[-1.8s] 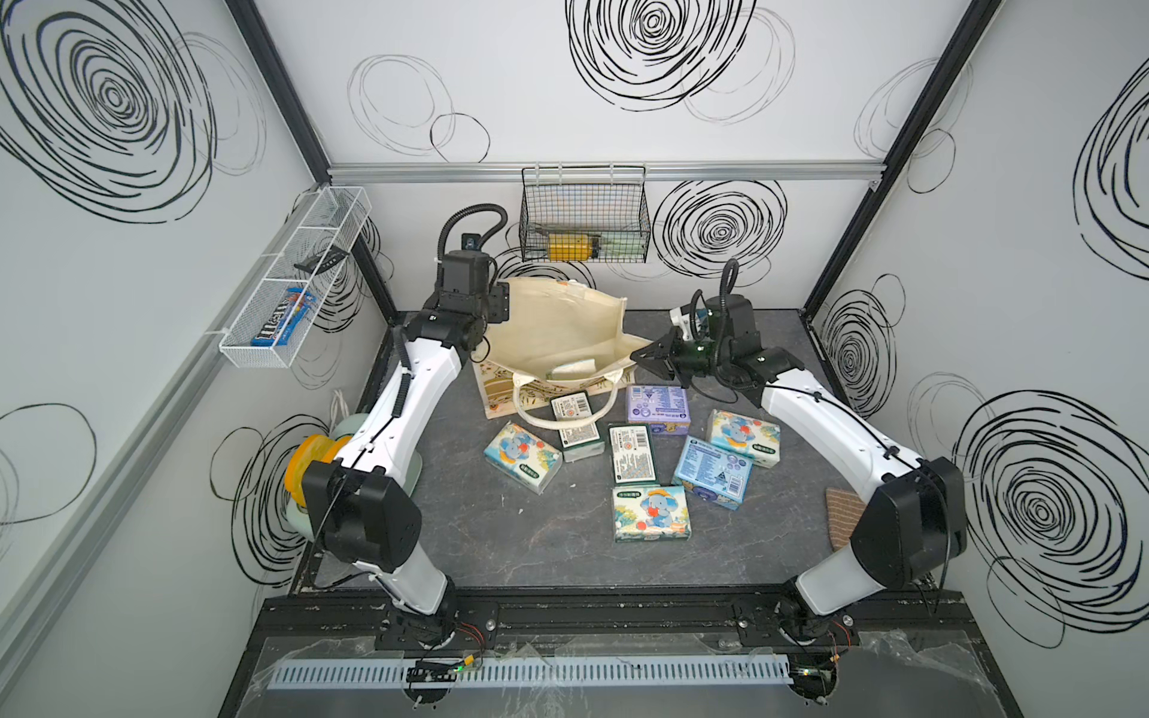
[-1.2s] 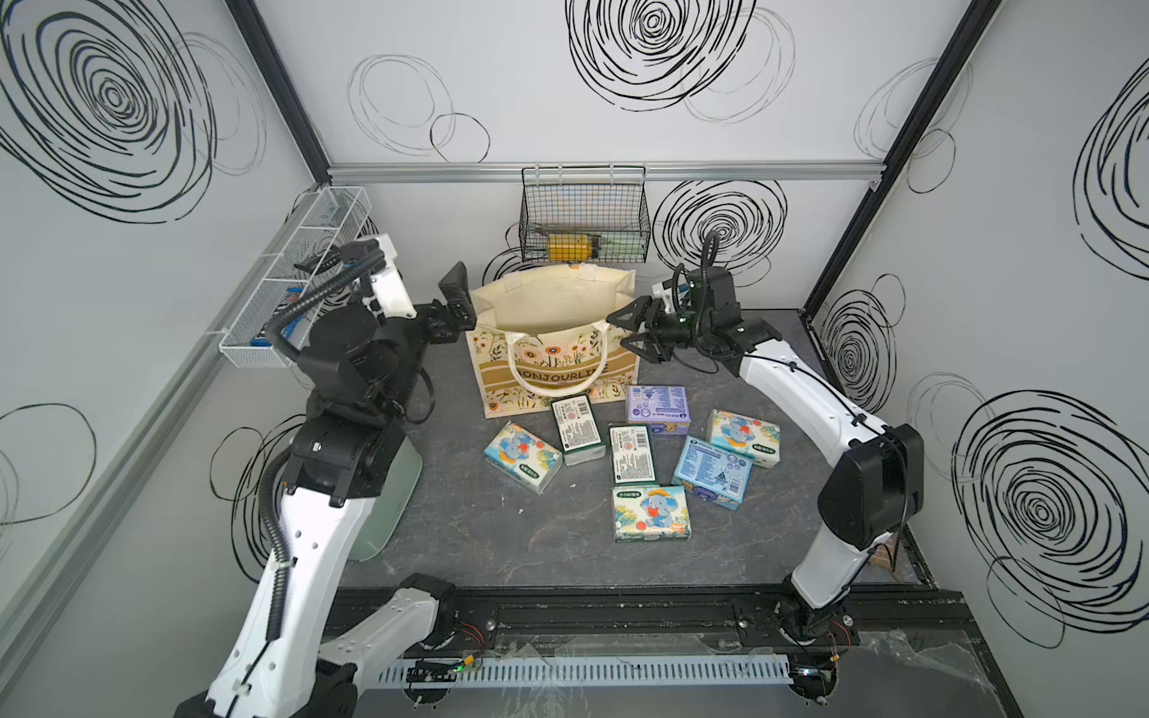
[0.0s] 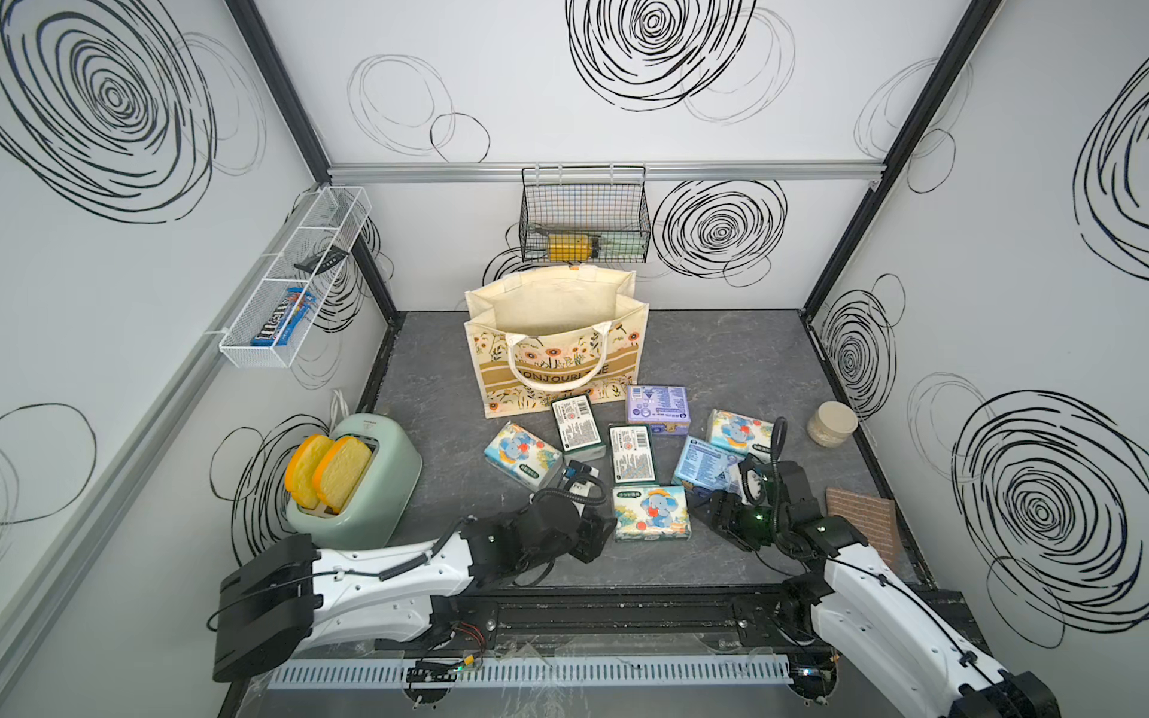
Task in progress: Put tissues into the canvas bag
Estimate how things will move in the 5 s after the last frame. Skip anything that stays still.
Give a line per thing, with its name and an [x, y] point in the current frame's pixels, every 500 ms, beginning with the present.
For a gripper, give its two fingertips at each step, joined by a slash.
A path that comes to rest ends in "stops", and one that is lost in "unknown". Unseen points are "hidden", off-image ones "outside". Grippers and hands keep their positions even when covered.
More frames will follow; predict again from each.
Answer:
multicolored tissue pack: [650, 513] [650, 513] [648, 513] [644, 512] [644, 508] [642, 502] [634, 506] [634, 506] [634, 506] [634, 494] [634, 441]
robot's left gripper: [595, 511]/[616, 520] [613, 502]/[635, 511] [606, 504]/[625, 510] [606, 503]/[625, 509] [605, 502]/[623, 506] [605, 503]/[625, 507] [592, 519]/[611, 524] [586, 511]/[606, 515] [560, 487]/[592, 496] [529, 472]/[562, 486] [524, 467]/[557, 491]
robot's right gripper: [688, 510]/[709, 525] [680, 510]/[700, 526] [668, 513]/[682, 530] [667, 517]/[676, 533] [671, 509]/[677, 524] [663, 496]/[668, 508] [650, 492]/[660, 502] [626, 486]/[662, 480] [612, 491]/[656, 477] [625, 494]/[657, 485] [631, 444]/[651, 441]

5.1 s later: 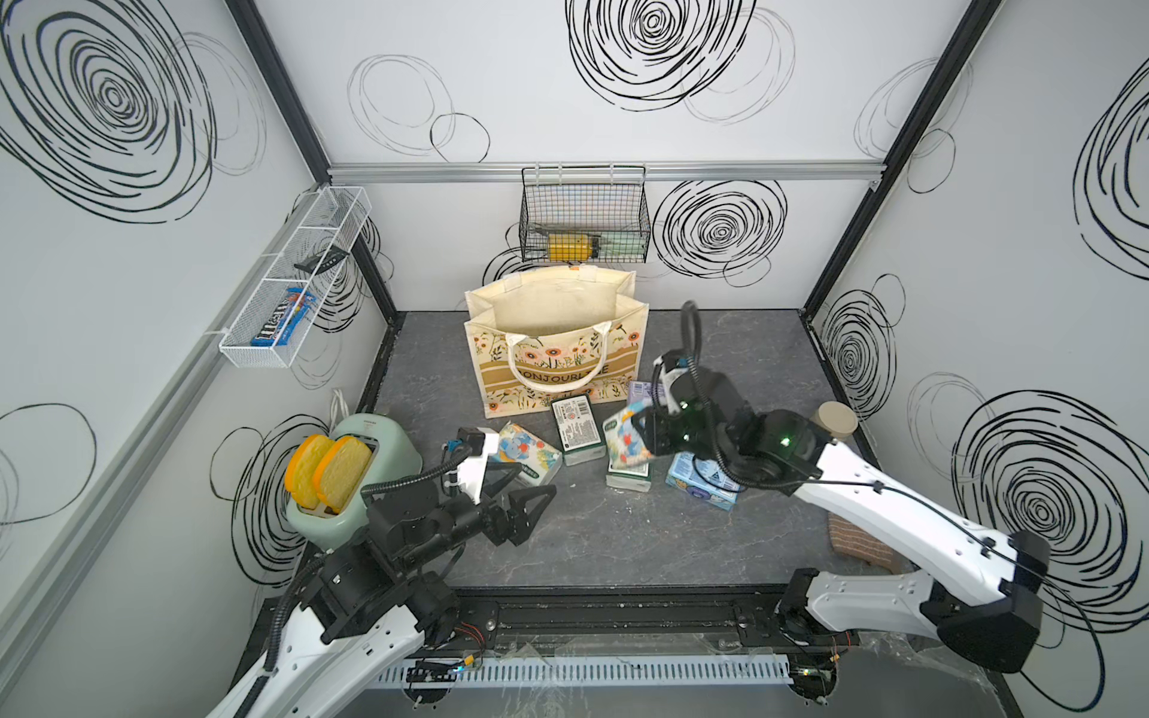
multicolored tissue pack: [634, 434] [598, 273] [556, 288] [538, 311] stops
light blue tissue pack: [707, 472] [707, 472] [707, 472] [707, 472] [707, 472] [707, 473] [707, 474] [710, 494] stops
robot's left gripper: [522, 466]/[555, 488] [525, 465]/[558, 486] [523, 464]/[556, 486] [523, 464]/[556, 485] [534, 470]/[572, 484] [586, 492]/[625, 510] [587, 472]/[624, 479] [598, 488]/[634, 498] [590, 503]/[626, 518] [588, 470]/[627, 479] [598, 460]/[637, 471]
robot's right gripper: [635, 417]/[654, 415] [610, 250]/[625, 252] [560, 268]/[577, 271] [571, 252]/[598, 257] [655, 359]/[682, 355] [646, 426]/[671, 427] [637, 439]/[660, 444] [636, 480]/[658, 481] [646, 504]/[670, 504] [647, 475]/[670, 481] [642, 456]/[663, 462]

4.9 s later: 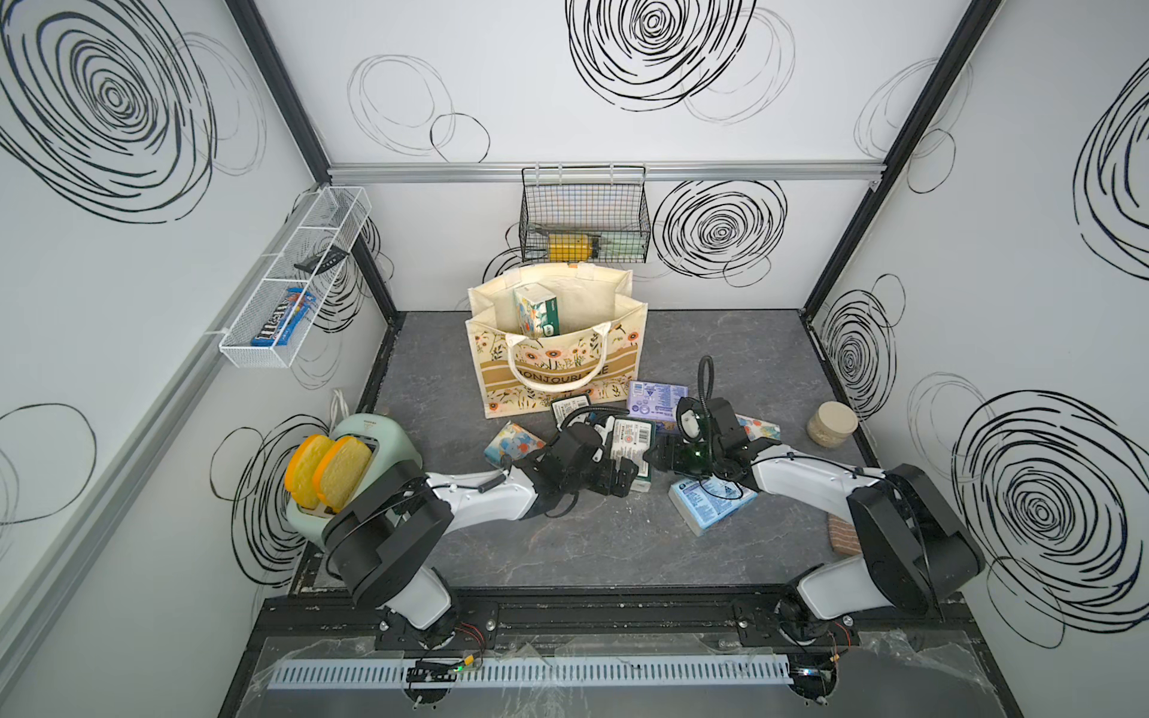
green and white tissue pack: [630, 454] [630, 454] [630, 454] [630, 454] [629, 461] [622, 498] [612, 520] stops
robot's left gripper: [598, 459]/[637, 470] [603, 477]/[638, 489] [597, 515]/[632, 533] [592, 447]/[619, 451] [613, 452]/[637, 455] [604, 493]/[629, 499] [575, 527]/[601, 535] [565, 525]/[593, 532] [579, 526]/[593, 530] stops
robot's right gripper: [643, 457]/[665, 463] [633, 472]/[652, 475] [625, 522]/[645, 521] [655, 453]/[674, 459] [638, 458]/[654, 463] [629, 502]/[645, 503] [626, 540]/[644, 537] [635, 541]/[660, 541] [619, 537]/[642, 538] [607, 535]/[626, 539] [599, 534]/[616, 540]

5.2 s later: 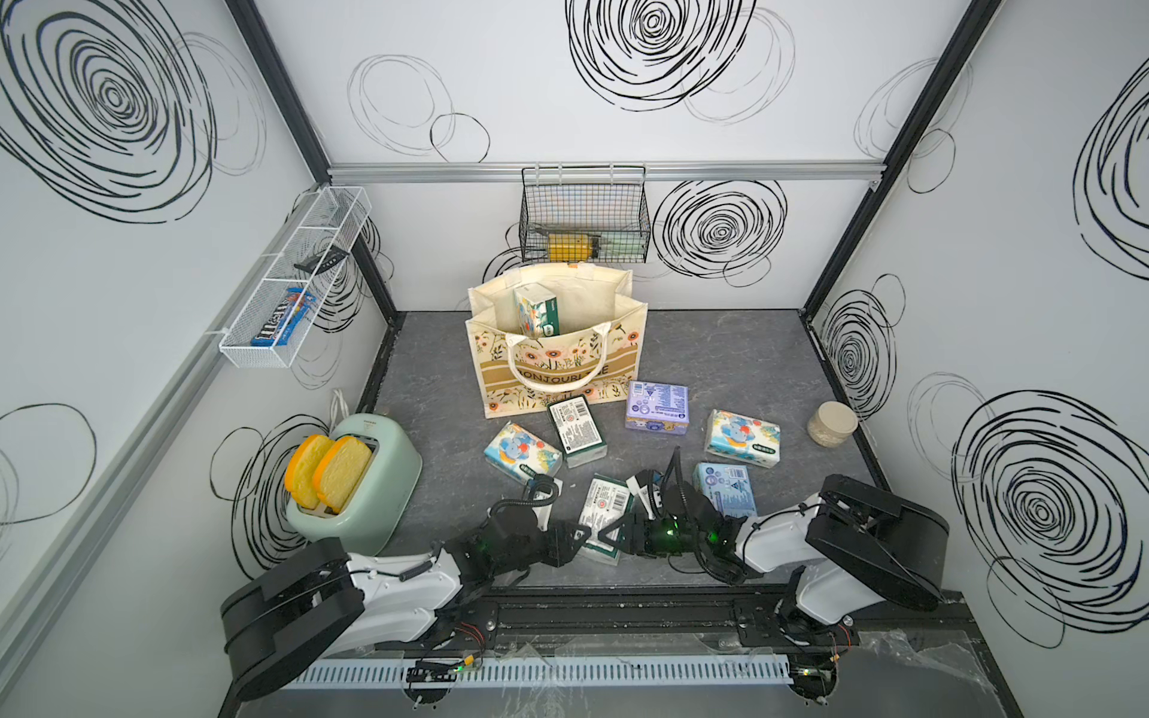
green and white tissue pack: [603, 521] [609, 443] [588, 291] [578, 268] [585, 306] [588, 331] stops
light blue tissue pack: [727, 501] [727, 501] [727, 501] [727, 501] [727, 501] [727, 501] [727, 501] [727, 501] [697, 503] [665, 505] [653, 506]
robot's left gripper: [577, 531]/[591, 534] [554, 475]/[583, 483] [512, 456]/[544, 479] [509, 459]/[542, 484] [509, 460]/[542, 485] [509, 460]/[542, 485] [519, 459]/[553, 480] [572, 497]/[600, 516] [591, 513]/[619, 527] [591, 517]/[621, 526] [620, 483]/[639, 491]
robot's right gripper: [599, 537]/[611, 541] [600, 484]/[612, 483] [582, 297]/[599, 293] [574, 288]/[596, 281] [599, 295]/[633, 283] [617, 280]/[656, 270] [682, 389]/[719, 383] [718, 481]/[760, 502] [696, 489]/[729, 512] [656, 504]/[683, 517] [669, 510]/[690, 526]

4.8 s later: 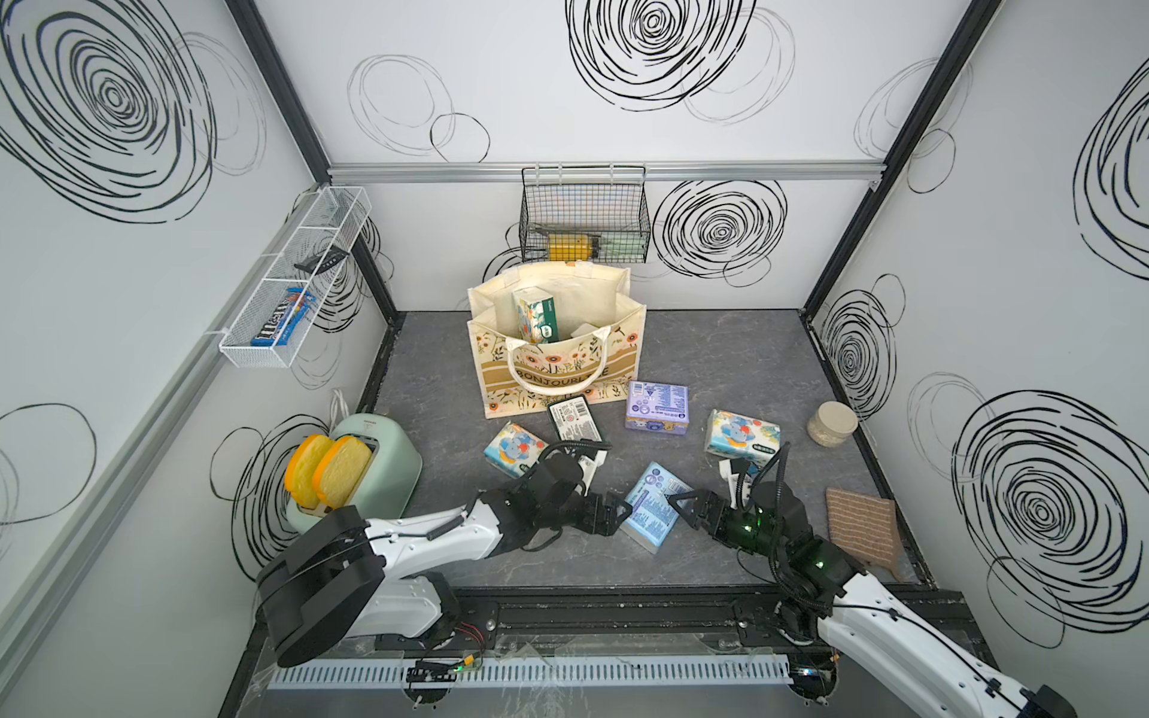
light blue tissue pack: [653, 506] [653, 506] [656, 506] [654, 503] [655, 503] [656, 503] [658, 504] [666, 469] [618, 318] [578, 275] [562, 311]
robot's left gripper: [600, 500]/[631, 510] [623, 497]/[635, 502] [626, 495]/[638, 500] [619, 491]/[631, 495] [620, 489]/[631, 494] [621, 489]/[633, 494] [621, 493]/[635, 498] [580, 433]/[615, 449] [468, 441]/[507, 460] [447, 449]/[487, 464] [446, 449]/[486, 464]
robot's right gripper: [669, 501]/[691, 516] [668, 506]/[683, 525] [668, 507]/[685, 527] [668, 509]/[686, 531] [661, 505]/[678, 527] [650, 504]/[664, 522] [656, 511]/[665, 522] [667, 483]/[679, 489] [626, 326]/[641, 324] [575, 284]/[597, 279] [569, 290]/[602, 278]

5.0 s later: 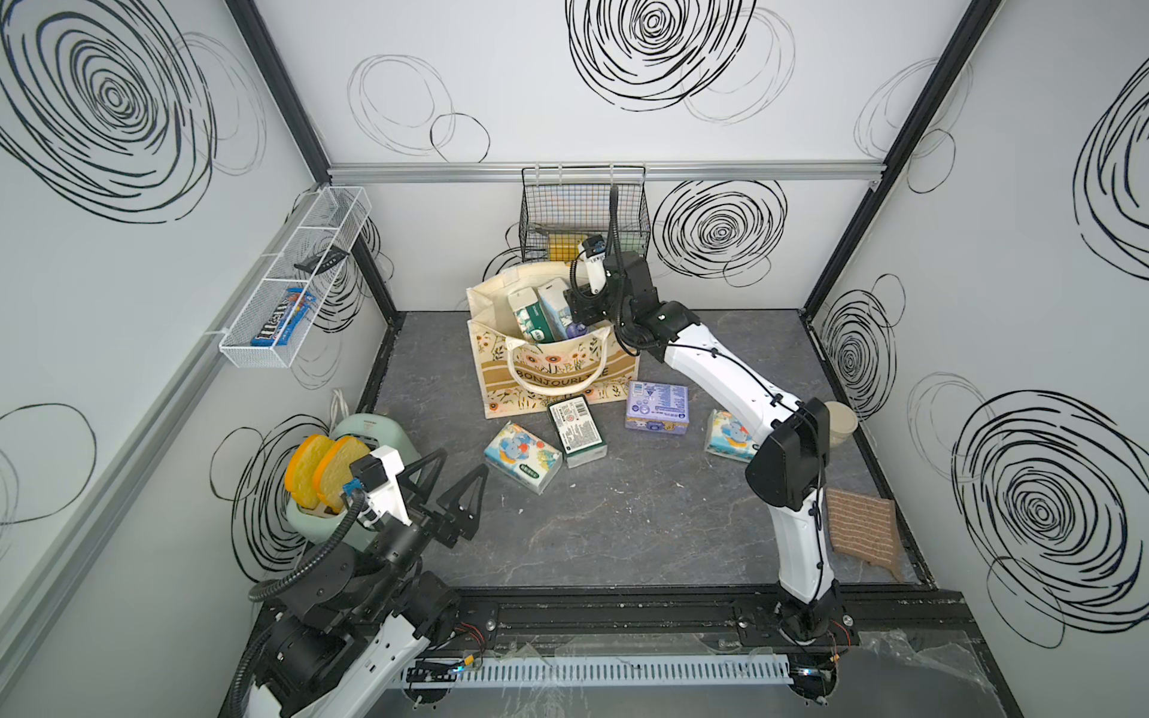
multicolored tissue pack: [522, 456] [522, 456] [522, 456] [522, 456] [522, 456] [524, 458] [537, 468] [585, 506] [625, 528] stops
robot's left gripper: [446, 449]/[486, 464] [446, 449]/[486, 464] [452, 447]/[494, 461] [503, 458]/[544, 453] [473, 440]/[511, 418] [484, 432]/[509, 416] [510, 445]/[536, 433] [560, 472]/[588, 464] [610, 475]/[640, 472] [600, 452]/[638, 456] [570, 520]/[600, 527]
robot's right gripper: [569, 290]/[602, 278] [592, 301]/[628, 289] [652, 359]/[687, 348] [659, 471]/[686, 464] [667, 477]/[691, 471] [666, 477]/[691, 472] [666, 478]/[690, 473] [660, 504]/[684, 499] [662, 507]/[686, 502] [660, 525]/[682, 517] [653, 542]/[672, 536]

